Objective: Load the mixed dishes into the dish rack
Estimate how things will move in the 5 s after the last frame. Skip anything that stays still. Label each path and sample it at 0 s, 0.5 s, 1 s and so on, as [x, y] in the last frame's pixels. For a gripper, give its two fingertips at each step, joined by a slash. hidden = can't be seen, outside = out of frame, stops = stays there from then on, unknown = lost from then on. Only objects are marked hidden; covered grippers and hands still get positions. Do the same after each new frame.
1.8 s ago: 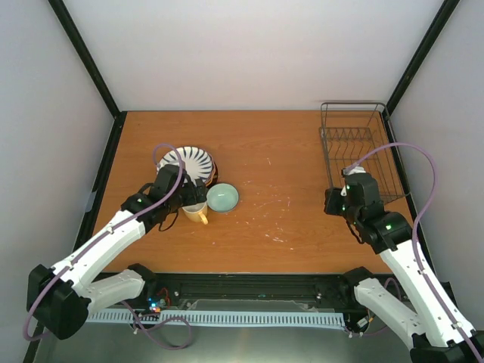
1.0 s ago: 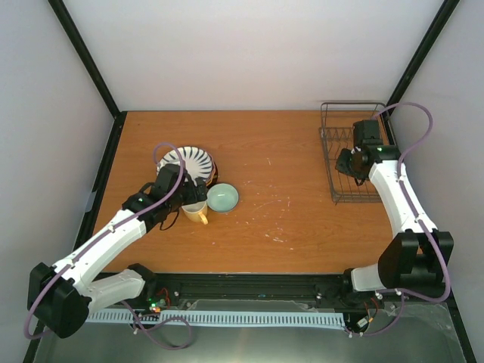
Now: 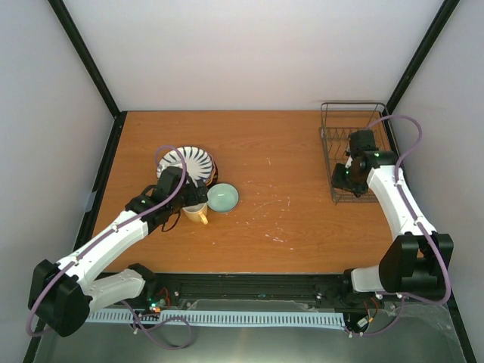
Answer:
wire dish rack: [358, 154] [358, 154] [356, 150] [360, 155] [362, 162] [344, 164] [321, 169] [307, 171] stops
robot's left gripper: [178, 191]/[205, 185] [178, 191]/[205, 186] [178, 191]/[205, 186] [178, 192]/[205, 187] [178, 192]/[205, 187] [179, 192]/[206, 188] [177, 190]/[203, 185] [176, 189]/[203, 186] [174, 192]/[202, 189] [169, 192]/[195, 187] [172, 199]/[193, 196]
robot's right gripper: [334, 183]/[346, 187] [326, 189]/[338, 191] [321, 190]/[329, 191] [323, 191]/[324, 191] [321, 190]/[322, 190] [306, 194]/[307, 194] [283, 205]/[284, 205] [267, 210]/[268, 210] [262, 210]/[270, 209] [265, 198]/[275, 197] [293, 179]/[303, 179]

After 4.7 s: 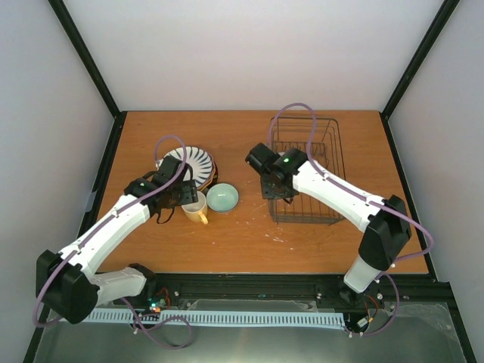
yellow mug: [196, 208] [197, 207] [198, 207] [198, 204] [195, 182] [197, 160] [209, 147] [211, 144] [212, 144] [213, 143] [226, 135]
robot's left gripper: [171, 195]/[193, 191] [172, 202]/[192, 200] [180, 205]/[193, 204] [186, 205]/[188, 205] [184, 196]/[185, 195] [175, 154]/[176, 154] [196, 145]/[197, 145] [197, 142]/[198, 142] [198, 142]/[199, 142] [201, 142]/[202, 142] [187, 139]/[208, 139]
robot's right gripper: [274, 191]/[284, 190] [294, 178]/[304, 178] [293, 178]/[303, 178] [294, 179]/[303, 178] [292, 179]/[301, 178] [255, 168]/[261, 172] [245, 158]/[241, 164] [243, 156]/[236, 161] [235, 158]/[229, 163] [219, 161]/[219, 161] [222, 160]/[221, 161]

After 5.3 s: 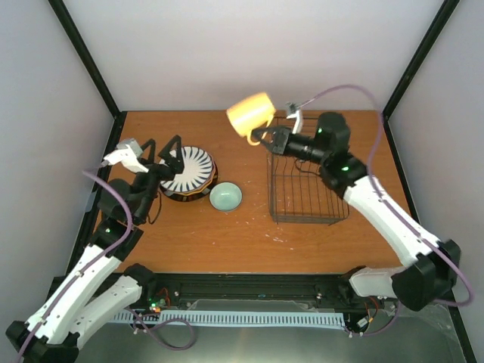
yellow mug: [251, 116] [308, 153] [304, 177] [297, 183] [290, 188] [286, 190] stops
robot's left gripper: [154, 140]/[179, 137] [140, 164]/[167, 157] [140, 171]/[167, 163] [138, 172]/[165, 164] [138, 173]/[165, 165] [140, 174]/[166, 166] [192, 174]/[204, 175] [207, 185]/[217, 185] [204, 208]/[215, 207] [207, 212]/[220, 211] [209, 206]/[221, 205]
robot's right gripper: [252, 133]/[254, 134] [312, 168]/[316, 168] [307, 192]/[311, 192] [296, 197]/[299, 197] [291, 201]/[294, 200] [287, 203]/[294, 201] [295, 188]/[306, 186] [309, 171]/[322, 170] [307, 173]/[319, 172] stops

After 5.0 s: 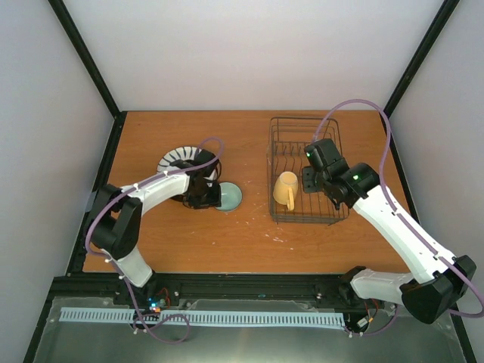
pale green bowl: [225, 197] [232, 202] [238, 171] [254, 173] [254, 176] [253, 177] [254, 176] [252, 175] [253, 177] [252, 176] [252, 173]
robot's left gripper: [209, 207]/[221, 205] [219, 206]/[219, 206] [227, 173]/[227, 173] [251, 168]/[251, 169] [254, 171]/[253, 171] [254, 171]/[254, 171] [255, 171]/[255, 171] [254, 171]/[254, 171] [254, 173]/[253, 173] [254, 171]/[253, 172] [252, 166]/[252, 167]
robot's right gripper: [309, 175]/[321, 174] [308, 175]/[320, 174] [309, 170]/[324, 169] [283, 171]/[289, 170] [286, 175]/[284, 174] [282, 177]/[281, 177] [275, 179]/[273, 178] [268, 179]/[266, 179] [267, 183]/[266, 182] stops

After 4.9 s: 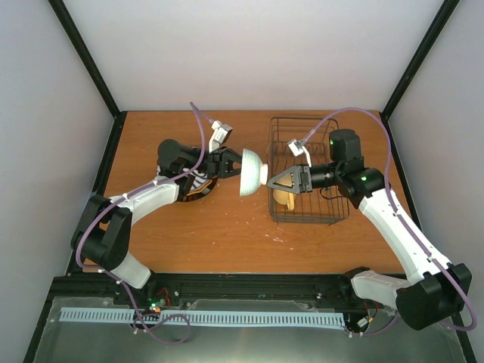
pale green bowl: [252, 173] [252, 171] [253, 170] [254, 169] [254, 167] [254, 165] [255, 165] [262, 163] [283, 165] [315, 176] [321, 189]
robot's left gripper: [252, 166]/[252, 167] [252, 166]/[252, 166] [254, 164]/[253, 165] [255, 164]/[254, 165] [255, 163]/[255, 163] [256, 161]/[256, 162] [261, 158]/[255, 163] [259, 154]/[256, 159] [232, 143]/[248, 141] [194, 145]/[220, 143] [182, 153]/[209, 151]
robot's right gripper: [268, 183]/[269, 183] [270, 179]/[269, 178] [270, 175]/[268, 175] [267, 174]/[265, 174] [265, 171]/[265, 172] [265, 168]/[265, 169] [265, 168]/[266, 169] [271, 166]/[273, 167] [291, 163]/[299, 164] [320, 177]/[334, 179] [321, 188]/[335, 190]

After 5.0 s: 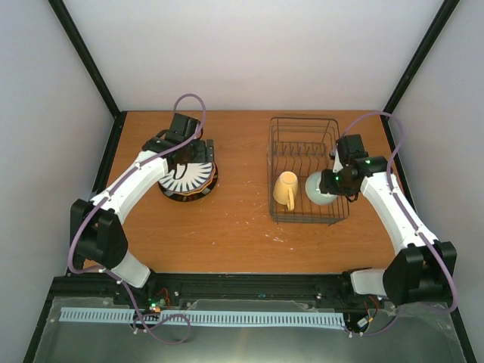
pale green bowl: [321, 188] [318, 196] [315, 200] stops
robot's left gripper: [183, 152]/[210, 151] [159, 163]/[186, 158] [157, 172]/[183, 165] [158, 179]/[181, 170] [158, 179]/[182, 170] [156, 180]/[179, 170] [155, 181]/[168, 174] [158, 183]/[168, 176] [162, 175]/[166, 173] [163, 172]/[163, 172] [162, 171]/[162, 171]
robot's right gripper: [321, 187]/[335, 188] [317, 196]/[331, 197] [312, 197]/[326, 198] [310, 198]/[324, 199] [311, 198]/[327, 198] [311, 188]/[330, 188] [317, 159]/[338, 160] [317, 163]/[338, 164] [317, 163]/[337, 164] [316, 163]/[336, 164] [267, 164]/[285, 163]

